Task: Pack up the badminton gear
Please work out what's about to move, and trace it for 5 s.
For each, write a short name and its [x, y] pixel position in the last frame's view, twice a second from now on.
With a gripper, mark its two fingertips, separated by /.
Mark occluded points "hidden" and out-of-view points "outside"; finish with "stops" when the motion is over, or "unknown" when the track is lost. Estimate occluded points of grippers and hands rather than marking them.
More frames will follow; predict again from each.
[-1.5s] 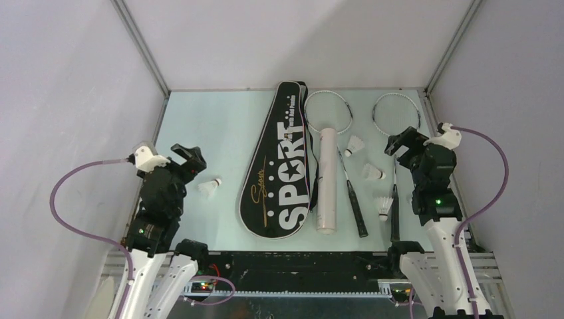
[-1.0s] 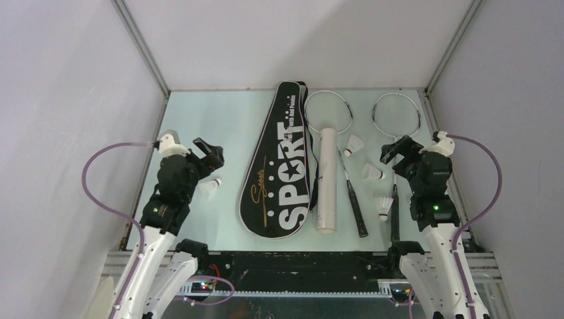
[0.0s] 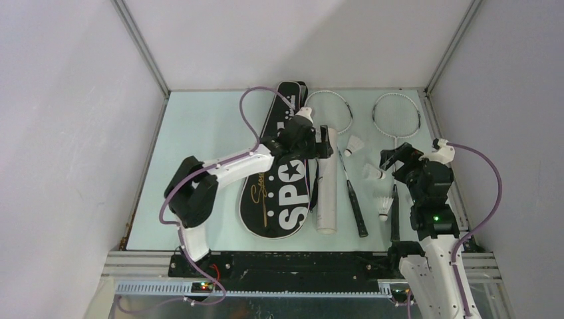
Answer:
white shuttlecock tube: [327, 181] [327, 181] [327, 181] [327, 181] [326, 173] [316, 161] [301, 162] [286, 168] [277, 174] [277, 178] [278, 180]
clear round tube lid: [328, 130] [328, 130] [328, 130] [328, 130] [329, 116] [323, 99] [311, 114] [298, 139] [291, 159] [297, 170] [300, 175]
robot's left gripper: [310, 151]/[332, 151] [320, 168]/[342, 168] [321, 170]/[342, 169] [323, 170]/[339, 169] [322, 163]/[337, 162] [315, 144]/[329, 149] [295, 142]/[307, 157] [279, 160]/[292, 175] [273, 164]/[285, 180] [272, 170]/[282, 187] [273, 172]/[282, 188]
robot's right gripper: [383, 151]/[405, 162] [379, 153]/[401, 164] [378, 154]/[399, 165] [378, 154]/[400, 165] [376, 155]/[397, 165] [376, 154]/[398, 163] [372, 152]/[394, 156] [342, 180]/[353, 155] [325, 204]/[326, 169] [304, 220]/[304, 187] [304, 217]/[304, 187]

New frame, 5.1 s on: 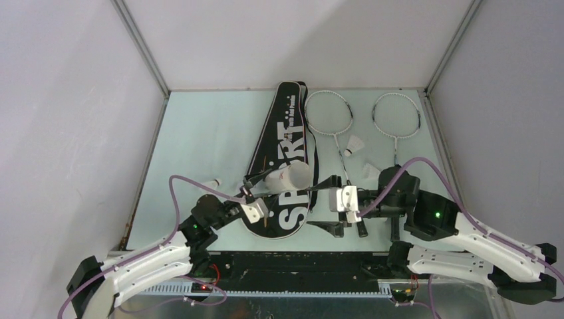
white shuttlecock tube: [279, 181] [279, 183] [279, 185] [279, 187] [279, 187] [271, 184] [258, 179] [259, 180] [262, 181] stops
clear round tube lid: [300, 175] [302, 179] [304, 183] [305, 184] [319, 174] [340, 165] [334, 181] [330, 192] stops
robot's left gripper: [274, 173]/[283, 190] [276, 177]/[284, 194] [276, 177]/[284, 195] [275, 177]/[282, 194] [274, 177]/[282, 194] [268, 174]/[279, 190] [255, 168]/[269, 182] [259, 172]/[272, 187] stops
robot's right gripper: [306, 220]/[305, 190] [306, 218]/[305, 188] [301, 205]/[301, 199] [300, 200]/[300, 198] [314, 190]/[314, 190] [335, 161]/[335, 161] [333, 187]/[333, 187] [318, 194]/[330, 191] [339, 152]/[361, 152] [347, 132]/[365, 134] [345, 133]/[360, 136]

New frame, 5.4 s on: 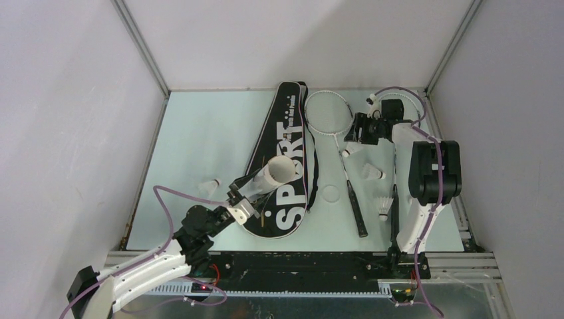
white shuttlecock: [352, 148] [353, 144] [346, 142] [325, 150] [301, 160] [293, 166] [288, 173] stops
robot's right gripper: [346, 139]/[357, 141] [351, 141]/[351, 141] [338, 123]/[338, 123] [319, 161]/[319, 161] [297, 166]/[297, 166] [287, 172]/[287, 172] [280, 174]/[280, 174] [277, 177]/[277, 177] [276, 180]/[279, 170] [284, 189]/[293, 160] [305, 171]/[323, 137]

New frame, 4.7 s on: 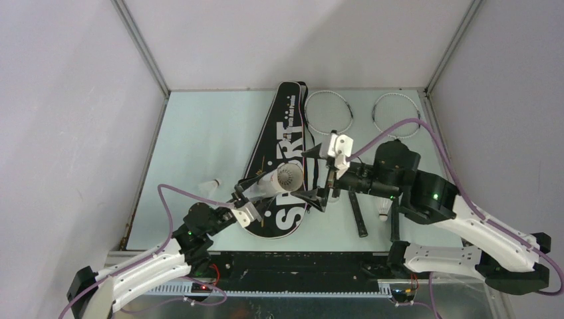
white shuttlecock: hidden [373, 173] [373, 173] [373, 173] [373, 173] [372, 172] [369, 164] [351, 138] [316, 161] [299, 166] [290, 171]
robot's right gripper: [291, 191]/[301, 155] [318, 148]/[344, 126] [357, 151]/[385, 154] [366, 168]/[385, 170] [372, 170]/[384, 170] [374, 166]/[379, 166] [375, 163]/[375, 163] [356, 131]/[356, 131] [310, 156]/[310, 156] [291, 162]/[291, 162] [285, 158]/[286, 157]

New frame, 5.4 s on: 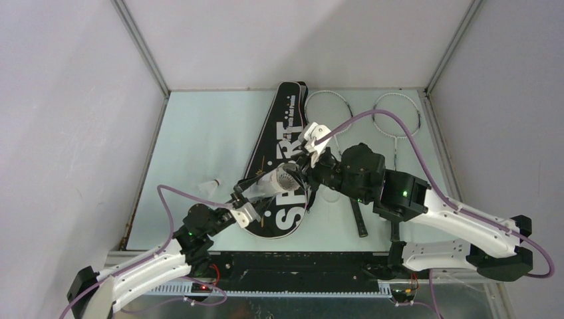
robot's right gripper: [284, 166]/[290, 157] [287, 174]/[303, 150] [294, 177]/[314, 149] [289, 174]/[311, 149] [279, 172]/[300, 148] [306, 172]/[325, 143] [347, 139]/[378, 132] [380, 183]/[408, 189] [381, 187]/[402, 200] [385, 191]/[400, 201] [388, 197]/[392, 200]

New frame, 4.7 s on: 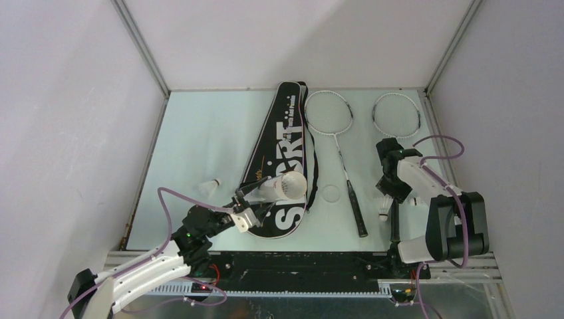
white shuttlecock: [383, 208] [378, 200] [370, 182] [334, 165] [301, 176] [289, 184] [286, 185] [288, 185] [289, 186] [287, 183] [285, 182]
robot's right gripper: [387, 194]/[399, 201] [388, 197]/[388, 197] [382, 174]/[382, 174] [342, 140]/[342, 140] [298, 160]/[298, 160] [286, 168]/[286, 168] [282, 177]/[290, 161] [296, 176]/[315, 149] [292, 180]/[313, 156] [285, 170]/[310, 151] [276, 172]/[301, 153]

